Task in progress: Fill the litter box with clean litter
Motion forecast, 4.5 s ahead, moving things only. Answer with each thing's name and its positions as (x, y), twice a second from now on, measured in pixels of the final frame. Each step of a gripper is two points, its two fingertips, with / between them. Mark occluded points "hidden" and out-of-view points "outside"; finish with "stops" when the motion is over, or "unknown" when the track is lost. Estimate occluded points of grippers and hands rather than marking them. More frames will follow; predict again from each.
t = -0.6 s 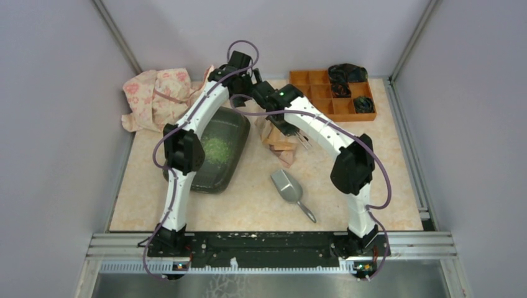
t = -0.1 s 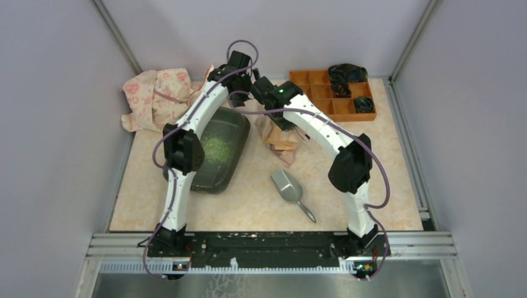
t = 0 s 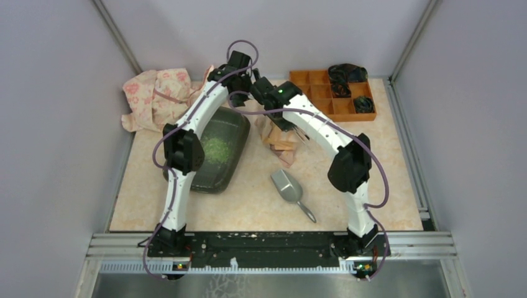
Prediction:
tan paper litter bag: (280, 128) (280, 128) (279, 128) (279, 128) (281, 128) (284, 127) (290, 126) stops
robot's left gripper: (246, 104)/(264, 97) (243, 103)/(262, 96) (243, 102)/(262, 94) (241, 101)/(260, 93) (219, 102)/(237, 92) (214, 110)/(231, 99) (206, 110)/(223, 98) (189, 108)/(208, 98) (192, 123)/(210, 118) (191, 122)/(209, 118)
robot's right gripper: (294, 126)/(294, 126) (293, 126)/(294, 126) (290, 129)/(297, 122) (284, 128)/(293, 120) (279, 124)/(287, 118) (287, 120)/(287, 119) (299, 119)/(300, 118) (292, 91)/(319, 83) (310, 127)/(337, 123) (311, 132)/(337, 128)

